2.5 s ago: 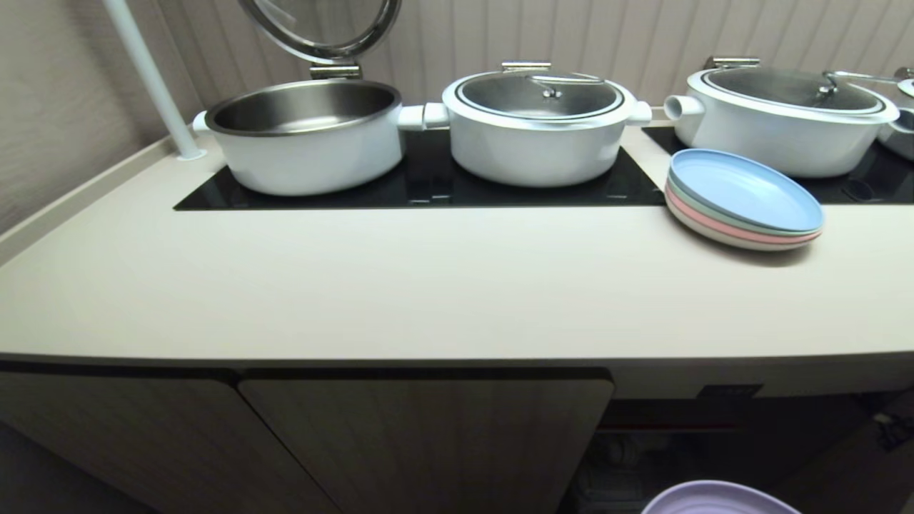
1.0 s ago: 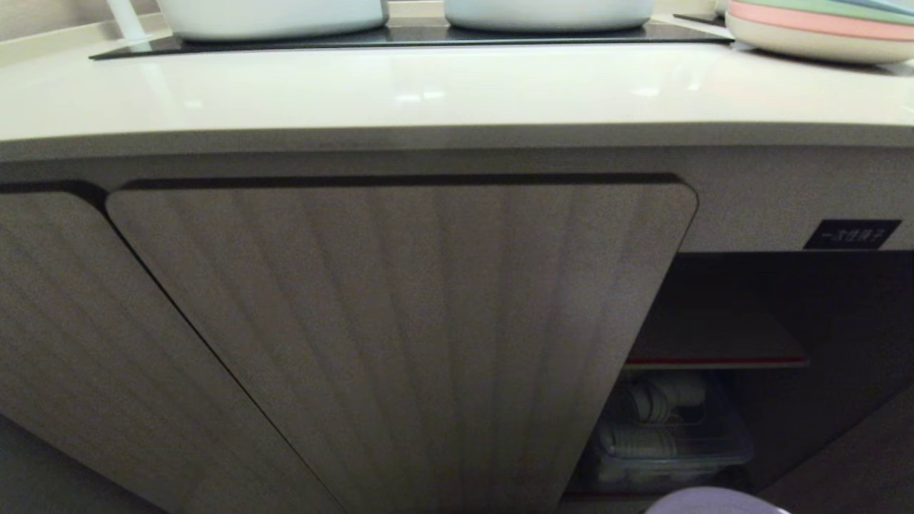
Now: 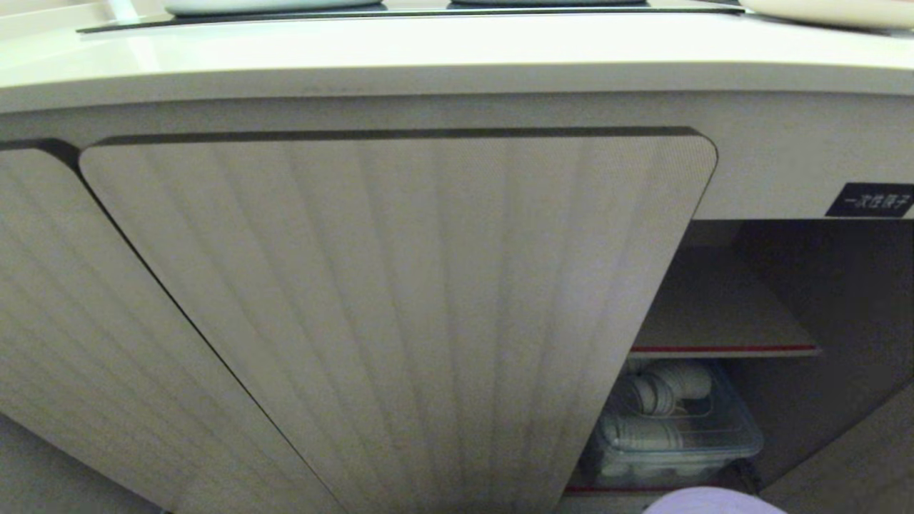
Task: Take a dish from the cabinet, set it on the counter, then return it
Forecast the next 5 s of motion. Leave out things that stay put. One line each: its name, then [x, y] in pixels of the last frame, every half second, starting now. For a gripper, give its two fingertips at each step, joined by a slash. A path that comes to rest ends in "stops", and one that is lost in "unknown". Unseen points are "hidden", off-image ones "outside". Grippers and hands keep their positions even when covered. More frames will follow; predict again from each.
purple plate: [714, 510] [715, 510] [716, 509] [722, 505] [728, 501] [735, 489] [748, 481] [759, 471] [770, 458] [770, 439] [778, 438]
robot's right gripper: outside outside outside outside outside outside outside outside outside [867, 501]/[872, 506] [877, 506]/[882, 511]

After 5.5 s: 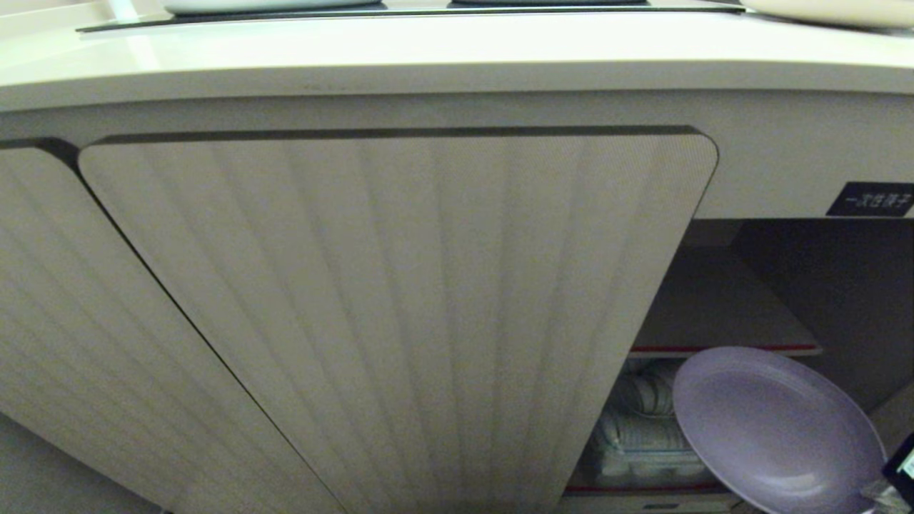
purple plate: [778, 431] [761, 410] [738, 382] [722, 363] [716, 356] [710, 344] [705, 337] [703, 333] [700, 327] [697, 320] [694, 315]
robot's right gripper: [874, 497]/[879, 502] [847, 467]/[852, 471] [814, 430]/[818, 434] [793, 406]/[797, 410] [783, 404]/[787, 407] [772, 388]/[775, 391] [767, 385]/[771, 388] [765, 374]/[768, 378] [759, 368]/[762, 372] [752, 361]/[756, 364] [743, 357]/[746, 360]

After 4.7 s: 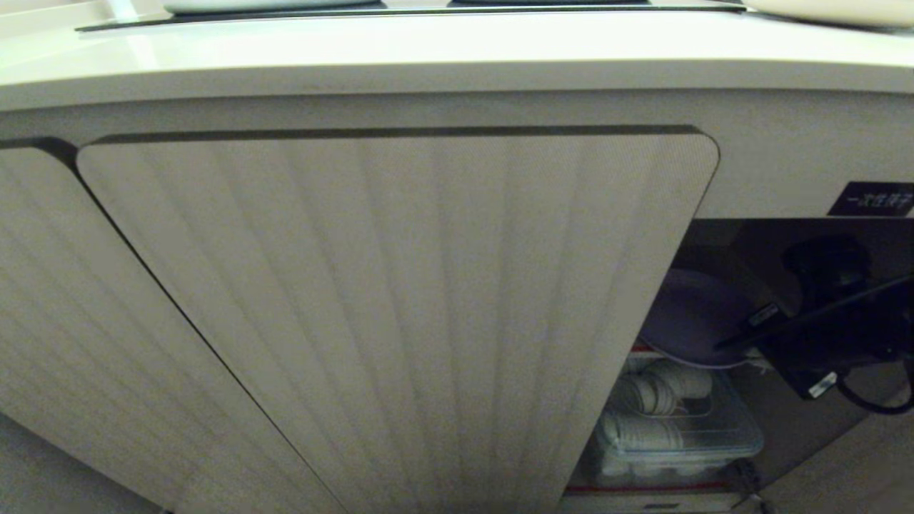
purple plate: [695, 317] [693, 313] [690, 308] [688, 303] [686, 300] [685, 298] [683, 295] [682, 293] [681, 293] [683, 294] [686, 299]
robot's right gripper: [749, 358]/[752, 361] [739, 354]/[742, 357] [738, 345]/[741, 348] [734, 341]/[736, 344] [731, 343]/[733, 346] [730, 346]/[732, 349] [728, 345]/[731, 348] [727, 340]/[729, 343] [727, 340]/[729, 343] [727, 341]/[729, 344] [716, 325]/[743, 359]

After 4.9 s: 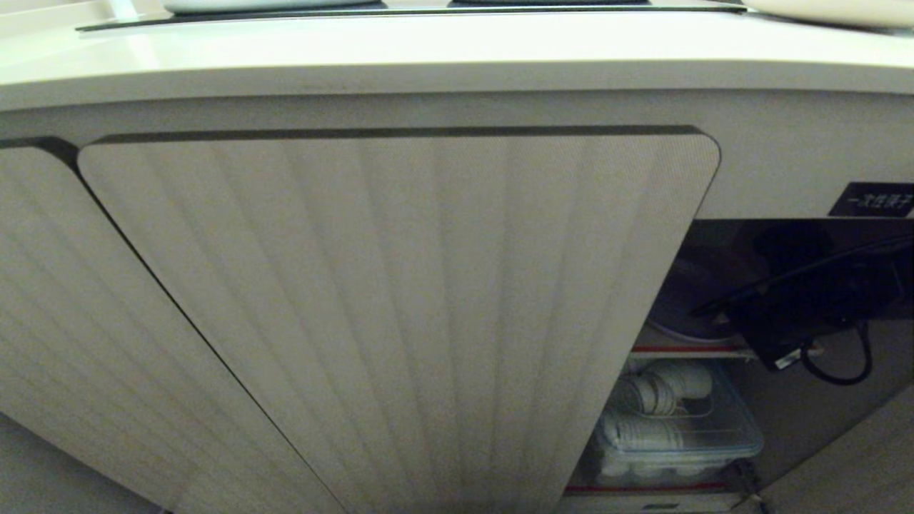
robot's right gripper: [719, 328]/[741, 355] [712, 319]/[748, 363] [711, 317]/[754, 368] [711, 317]/[761, 368] [714, 320]/[770, 371] [722, 319]/[784, 368] [728, 319]/[797, 359] [738, 321]/[814, 352] [740, 307]/[822, 318] [752, 308]/[818, 310] [785, 309]/[788, 309]

